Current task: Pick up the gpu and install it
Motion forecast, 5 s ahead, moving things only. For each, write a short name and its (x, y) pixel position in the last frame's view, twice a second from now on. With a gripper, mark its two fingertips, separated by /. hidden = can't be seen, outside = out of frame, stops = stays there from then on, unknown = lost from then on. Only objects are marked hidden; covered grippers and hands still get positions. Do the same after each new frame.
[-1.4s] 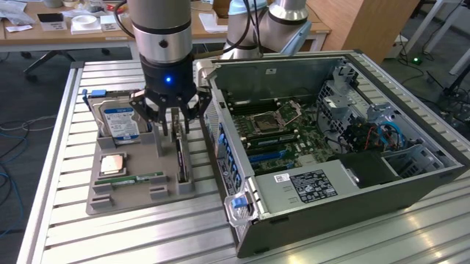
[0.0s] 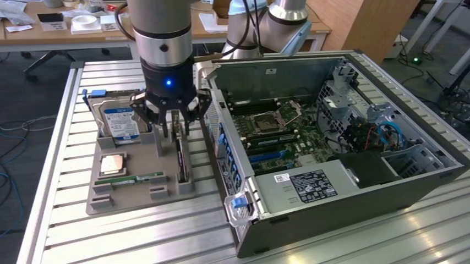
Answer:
robot gripper: (166, 136)/(187, 134) (166, 137)/(187, 135) (166, 138)/(188, 136) (166, 139)/(188, 137) (167, 140)/(188, 138) (167, 142)/(188, 139) (167, 143)/(188, 140) (167, 144)/(188, 141) (167, 145)/(188, 143) stops

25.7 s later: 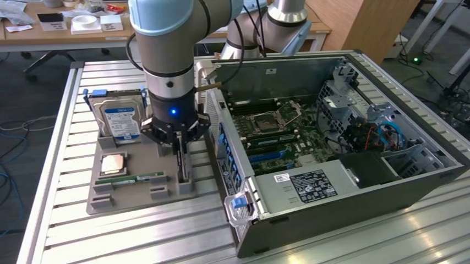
graphics card: (179, 149) (179, 148) (179, 148) (179, 148) (179, 148) (179, 147) (179, 146) (179, 144) (178, 141) (177, 137) (177, 132)
robot gripper: (175, 155)/(185, 153) (175, 154)/(185, 153) (175, 154)/(185, 152) (175, 153)/(185, 152) (175, 153)/(185, 151) (175, 152)/(185, 151) (175, 151)/(185, 150) (175, 149)/(185, 147) (174, 145)/(185, 144) (174, 141)/(184, 140) (173, 136)/(184, 135)

